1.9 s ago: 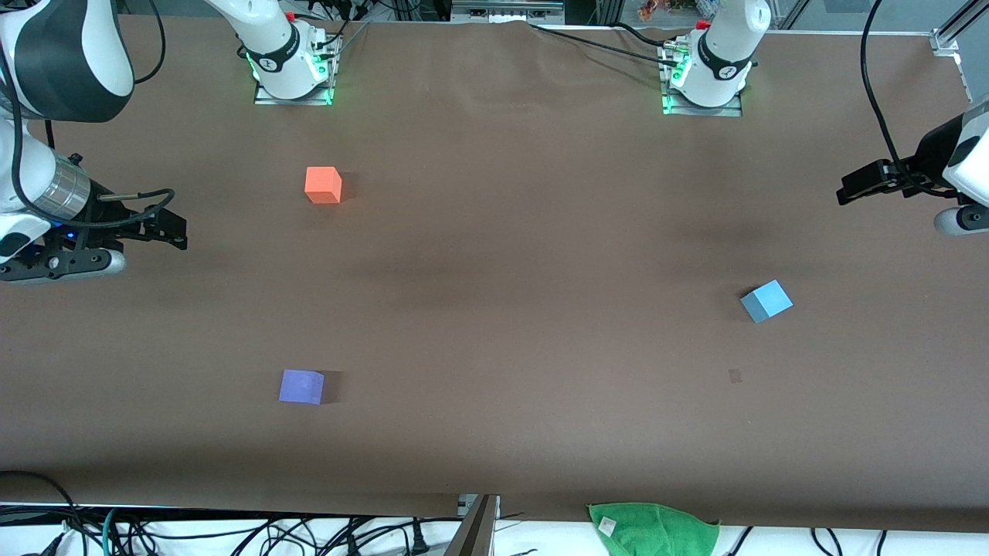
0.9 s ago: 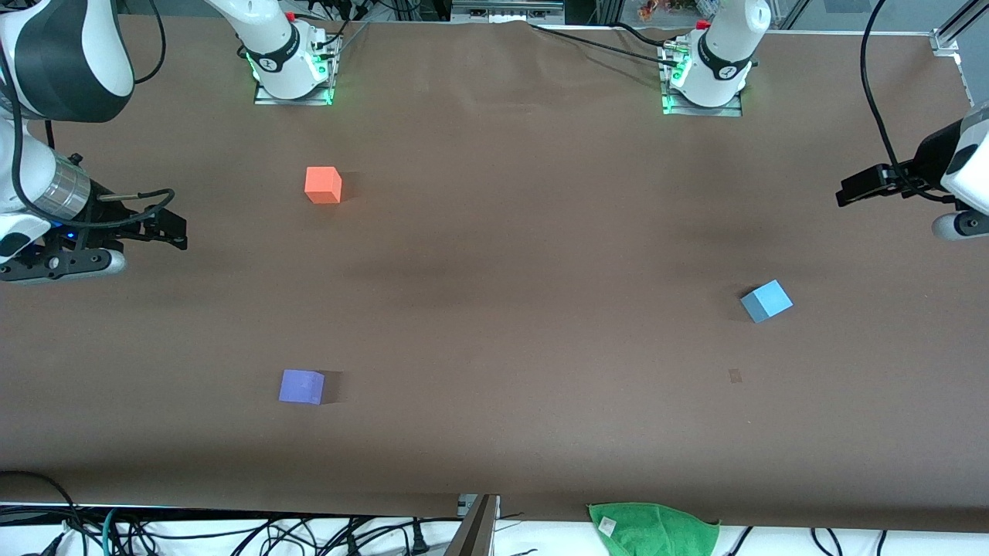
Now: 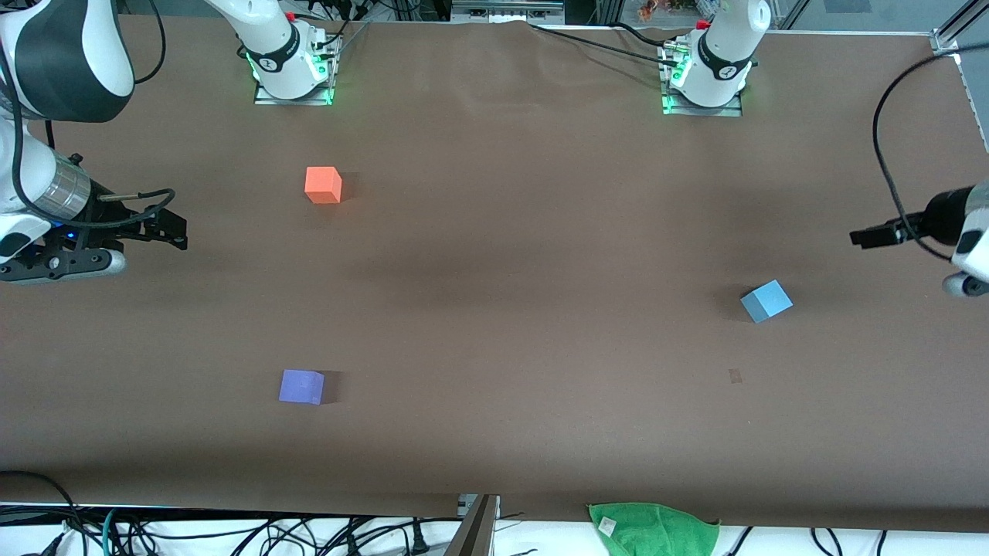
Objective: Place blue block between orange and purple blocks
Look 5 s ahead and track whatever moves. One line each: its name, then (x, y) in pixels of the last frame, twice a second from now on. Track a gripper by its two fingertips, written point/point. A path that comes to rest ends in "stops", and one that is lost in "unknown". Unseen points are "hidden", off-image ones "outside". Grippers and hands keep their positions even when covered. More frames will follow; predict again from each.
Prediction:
light blue block: (766, 301) (766, 301) (766, 301) (766, 301) (766, 301) (768, 304) hidden hidden hidden hidden (493, 286)
robot's left gripper: (852, 239)/(901, 222) (807, 294)/(846, 273) (783, 312)/(819, 292) (760, 312)/(795, 294) (757, 314)/(789, 297) (760, 314)/(780, 304) (688, 328)/(710, 321) (545, 295)/(570, 294) (490, 292)/(515, 290) (476, 288)/(503, 285) (506, 311)/(550, 301)
robot's right gripper: (125, 251)/(183, 244) (124, 251)/(182, 244) (123, 249)/(182, 242) (112, 247)/(172, 240) (121, 241)/(180, 234) (154, 239)/(211, 236) (145, 238)/(202, 237) (134, 237)/(190, 238) (146, 243)/(201, 244) (172, 260)/(226, 260) (201, 259)/(253, 255)

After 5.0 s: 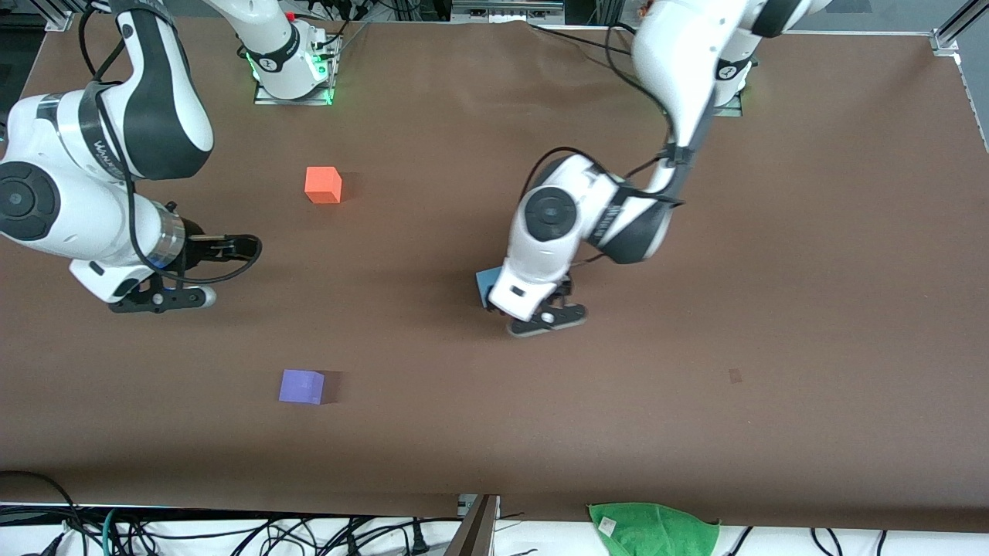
light blue block: (493, 286) (493, 286) hidden hidden hidden hidden hidden hidden hidden (314, 274) (315, 267)
robot's left gripper: (503, 309)/(546, 300) (638, 332)/(687, 317) (788, 276)/(842, 264) (843, 215)/(902, 208) (842, 219)/(900, 213) (844, 219)/(902, 213) (844, 220)/(902, 213) (847, 221)/(905, 214) (846, 221)/(904, 214) stops
robot's right gripper: (198, 259)/(250, 256) (301, 263)/(349, 260) (468, 251)/(511, 249) (460, 281)/(502, 275) (472, 292)/(513, 283) (472, 293)/(512, 283) (475, 297)/(514, 287) (467, 305)/(492, 299) (360, 309)/(385, 302) (300, 281)/(323, 277) (304, 277)/(327, 274)

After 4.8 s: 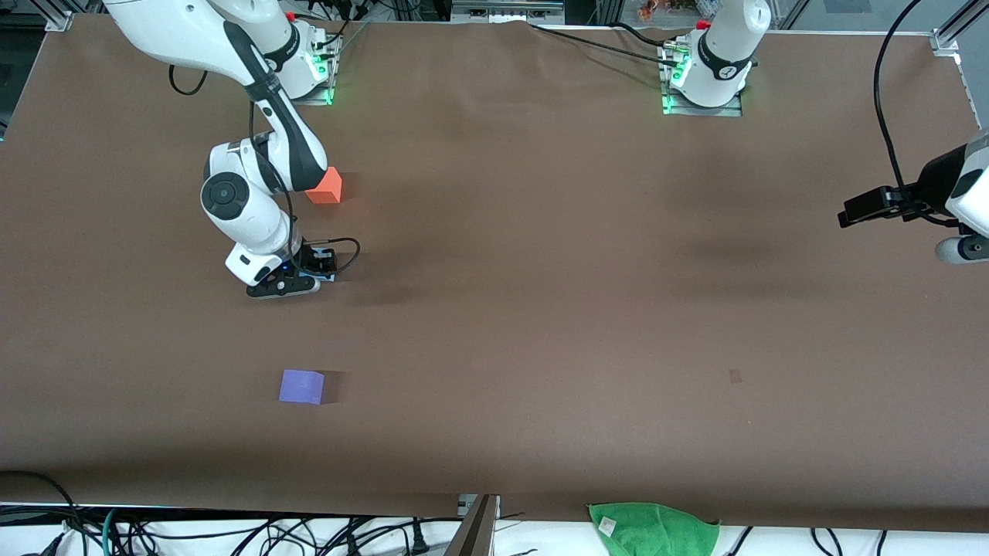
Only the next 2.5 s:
robot's right gripper: (304, 277)/(327, 274) (303, 278)/(326, 275) (287, 281)/(327, 277) (264, 282)/(308, 278) (203, 251)/(258, 246) (138, 218)/(193, 218)

